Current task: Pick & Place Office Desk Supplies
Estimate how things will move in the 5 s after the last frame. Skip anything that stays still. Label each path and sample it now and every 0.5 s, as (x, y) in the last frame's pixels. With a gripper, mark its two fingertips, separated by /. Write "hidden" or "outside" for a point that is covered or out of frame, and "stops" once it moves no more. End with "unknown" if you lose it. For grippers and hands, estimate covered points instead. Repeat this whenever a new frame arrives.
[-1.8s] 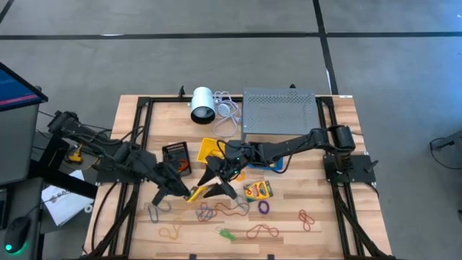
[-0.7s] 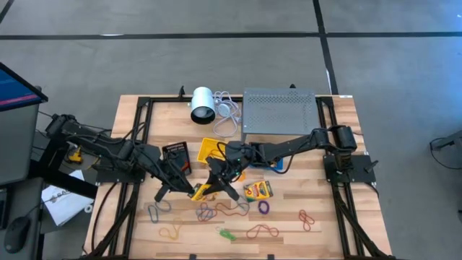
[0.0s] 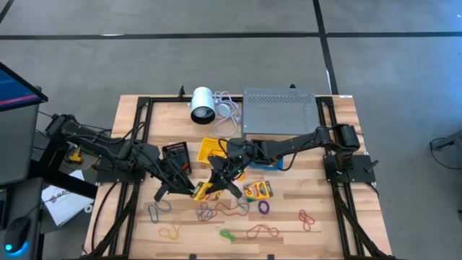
yellow crayon box: (204, 191) (221, 160) (256, 148) (259, 152) (262, 157) stops
robot's left gripper: (196, 190)/(193, 194) (196, 185)/(193, 191) (203, 163)/(203, 170) (203, 157)/(203, 164) (203, 159)/(203, 166) (203, 160)/(203, 166) (203, 160)/(203, 166) (203, 159)/(203, 166) (203, 164)/(202, 171) (210, 174)/(209, 180) (212, 177)/(210, 183)
robot's right gripper: (205, 192)/(204, 191) (224, 164)/(224, 162) (256, 149)/(256, 148) (263, 152)/(263, 151) (263, 153)/(263, 152) (263, 152)/(264, 151) (262, 159)/(264, 154) (259, 166)/(263, 157) (256, 182)/(258, 173) (261, 184)/(265, 178) (292, 189)/(297, 184)

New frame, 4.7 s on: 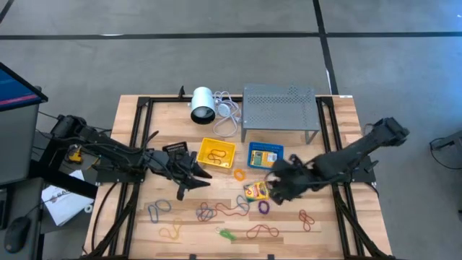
red rubber band: (306, 220) (306, 220) (306, 220) hidden hidden hidden (286, 205) (264, 192) (248, 189) (231, 186) (222, 184)
robot's left gripper: (212, 178)/(211, 184) (212, 177)/(210, 183) (212, 175)/(211, 181) (212, 175)/(211, 181) (212, 175)/(211, 181) (212, 175)/(211, 181) (212, 173)/(211, 180) (216, 171)/(214, 178) (220, 170)/(218, 181) (220, 169)/(218, 179) (220, 174)/(216, 186)
robot's right gripper: (270, 181)/(274, 175) (302, 201)/(306, 196) (305, 216)/(312, 210) (303, 220)/(311, 212) (303, 221)/(307, 217) (302, 218)/(302, 218) (288, 202)/(288, 202) (258, 189)/(258, 189) (234, 186)/(234, 186) (227, 182)/(227, 182) (220, 187)/(220, 187)

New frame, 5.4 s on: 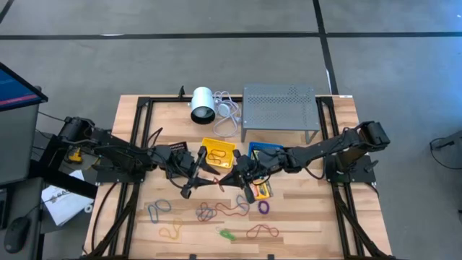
red rubber band: (219, 183) (219, 186) (217, 183) (219, 180) (218, 172) (217, 161) (215, 155) stops
robot's left gripper: (220, 175)/(217, 183) (218, 181)/(218, 181) (218, 181)/(218, 181) (220, 175)/(220, 175) (223, 160)/(223, 160) (222, 149)/(222, 149) (220, 148)/(220, 148) (214, 153)/(214, 153) (214, 151)/(215, 157) (218, 155)/(218, 160) (217, 180)/(216, 186)
robot's right gripper: (219, 184)/(219, 184) (219, 187)/(219, 187) (220, 189)/(218, 181) (222, 179)/(220, 164) (233, 172)/(232, 157) (248, 184)/(248, 167) (252, 191)/(253, 174) (256, 194)/(258, 177) (259, 197)/(260, 180) (259, 196)/(261, 178) (267, 181)/(271, 166)

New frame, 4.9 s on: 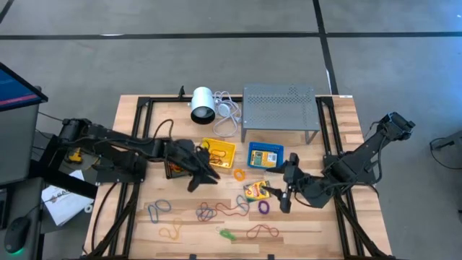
blue rubber band: (206, 214) (206, 214) (206, 214) (206, 214) (206, 214) (206, 214) (206, 213) (205, 197) (208, 164) (212, 153) (212, 152)
robot's left gripper: (219, 178)/(217, 183) (203, 184)/(202, 190) (198, 201)/(197, 207) (196, 208)/(196, 214) (198, 207)/(198, 213) (198, 207)/(198, 211) (197, 208)/(197, 208) (200, 196)/(200, 196) (207, 158)/(207, 158) (209, 148)/(209, 148) (211, 149)/(212, 150)
robot's right gripper: (262, 186)/(267, 170) (288, 171)/(292, 158) stops

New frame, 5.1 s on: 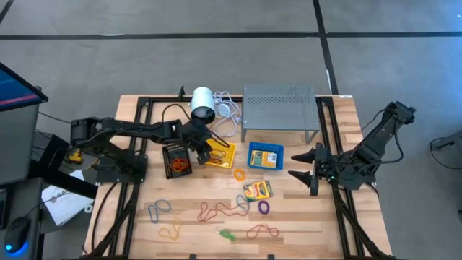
red rubber band: (206, 212) (206, 212) (206, 212) (206, 212) (206, 212) (206, 212) (206, 212) (206, 212) (206, 212) (207, 204) (207, 165)
robot's left gripper: (211, 148)/(212, 150) (212, 148)/(214, 154) (206, 174)/(204, 180) (201, 196)/(200, 203) (203, 207)/(202, 217) (204, 203)/(202, 212) (205, 200)/(201, 209) (205, 203)/(201, 212) (202, 210)/(201, 210) (207, 202)/(207, 202) (208, 155)/(208, 155)

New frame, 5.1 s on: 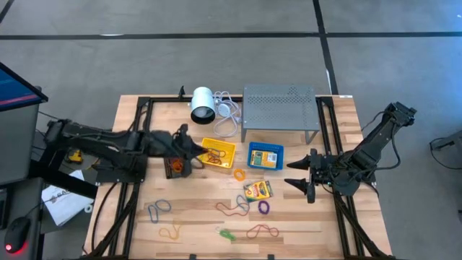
red rubber band: (207, 157) (214, 151) stops
robot's left gripper: (209, 151)/(209, 151) (213, 143)/(213, 143) (215, 147)/(215, 147) (214, 150)/(215, 150) (213, 146)/(215, 153) (215, 154)/(215, 161) (211, 172)/(209, 180) (215, 189)/(213, 197) (216, 192)/(213, 200) (223, 200)/(220, 208) (222, 201)/(219, 208)

